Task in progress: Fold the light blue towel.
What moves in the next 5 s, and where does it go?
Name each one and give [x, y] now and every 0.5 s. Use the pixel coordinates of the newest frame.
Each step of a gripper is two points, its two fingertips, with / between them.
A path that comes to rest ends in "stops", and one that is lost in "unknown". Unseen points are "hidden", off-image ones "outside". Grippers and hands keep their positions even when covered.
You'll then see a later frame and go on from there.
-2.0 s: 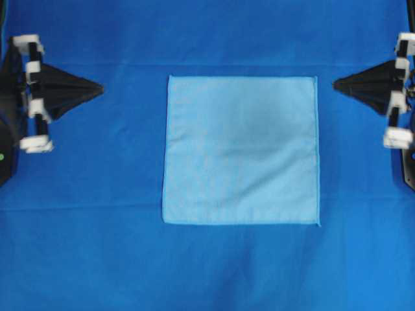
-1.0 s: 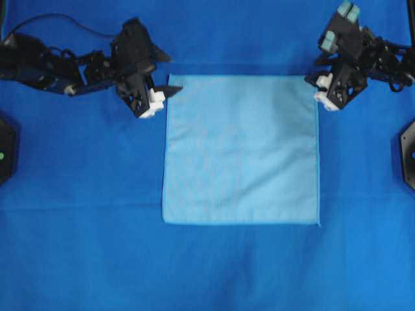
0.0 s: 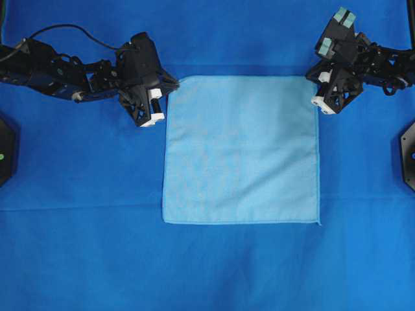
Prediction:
light blue towel: [241, 150] [242, 146] [242, 161] [241, 177] [241, 185] [242, 188] [243, 189] [243, 189] [243, 188] [241, 182] [238, 168]
robot's left gripper: [175, 84]/[177, 91] [177, 69]/[179, 77] [175, 107]/[176, 115] [173, 178]/[171, 186] [175, 208]/[173, 217] [180, 188]/[174, 218] [178, 167]/[173, 204] [182, 144]/[181, 178] [180, 135]/[180, 168] [176, 151]/[176, 156] [170, 137]/[170, 143]
robot's right gripper: [308, 82]/[313, 73] [313, 67]/[319, 58] [307, 101]/[312, 91] [305, 174]/[307, 164] [310, 209]/[311, 198] [306, 216]/[308, 193] [304, 196]/[311, 160] [304, 163]/[315, 130] [300, 162]/[312, 131] [304, 151]/[308, 141] [309, 138]/[314, 127]

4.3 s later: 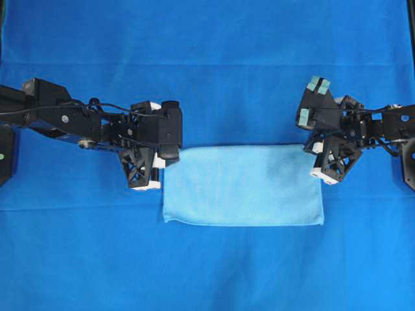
light blue towel: [243, 185] [237, 177] [240, 154] [243, 138] [246, 131] [245, 123] [254, 124] [291, 131] [298, 137] [267, 141] [255, 140]
robot's left gripper: [177, 146]/[177, 160] [173, 143]/[173, 148] [165, 131]/[166, 137] [164, 129]/[164, 135] [183, 168]/[182, 175] [229, 196]/[227, 203] [244, 198]/[243, 205] [306, 211]/[305, 218] [311, 213]/[310, 220] [245, 203]/[245, 209] [238, 203]/[238, 210]
robot's right gripper: [303, 153]/[308, 140] [306, 146]/[310, 135] [320, 125]/[325, 113] [323, 123]/[328, 110] [313, 74]/[320, 62] [264, 37]/[271, 25] [246, 31]/[253, 18] [303, 42]/[310, 29] [288, 56]/[294, 44] [236, 58]/[241, 47] [230, 62]/[235, 51]

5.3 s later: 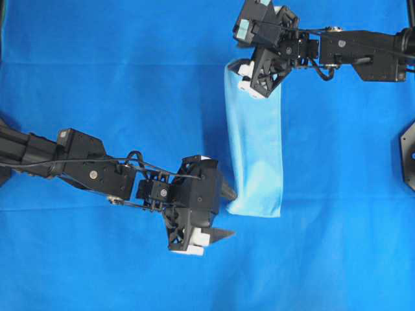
light blue towel: [254, 141] [248, 141] [241, 142] [241, 142] [241, 142] [241, 142] [241, 142] [242, 136] [246, 127] [248, 123] [247, 139]
robot's left gripper: [241, 197]/[235, 236] [213, 177]/[208, 220] [176, 147]/[170, 193] [148, 103]/[147, 148] [163, 95]/[165, 139] [201, 62]/[212, 97] [208, 52]/[221, 82] [213, 68]/[215, 73] [222, 58]/[223, 64] [220, 47]/[222, 53] [211, 94]/[212, 101]
robot's right gripper: [225, 71]/[240, 36] [231, 64]/[247, 27] [274, 88]/[289, 47] [307, 115]/[317, 74] [305, 97]/[319, 58] [277, 80]/[294, 47] [265, 84]/[282, 54] [271, 76]/[277, 66] [283, 68]/[290, 58] [287, 57]/[294, 47] [288, 97]/[295, 85]

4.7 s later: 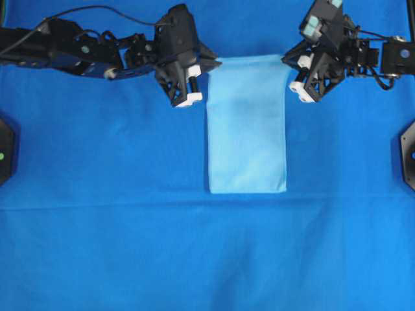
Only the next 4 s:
light blue towel: [247, 124] [247, 150] [247, 154] [246, 157] stops
robot's left gripper: [217, 57]/[219, 63] [209, 120]/[210, 127] [215, 164]/[215, 171] [216, 183]/[215, 189] [219, 169]/[214, 207] [211, 163]/[206, 199] [161, 144]/[155, 184] [97, 127]/[90, 167] [72, 128]/[66, 164]
robot's right gripper: [286, 64]/[293, 53] [290, 121]/[296, 109] [292, 157]/[298, 145] [285, 173]/[290, 161] [280, 186]/[293, 151] [288, 196]/[296, 157] [323, 166]/[330, 122] [359, 148]/[365, 107] [361, 149]/[367, 109]

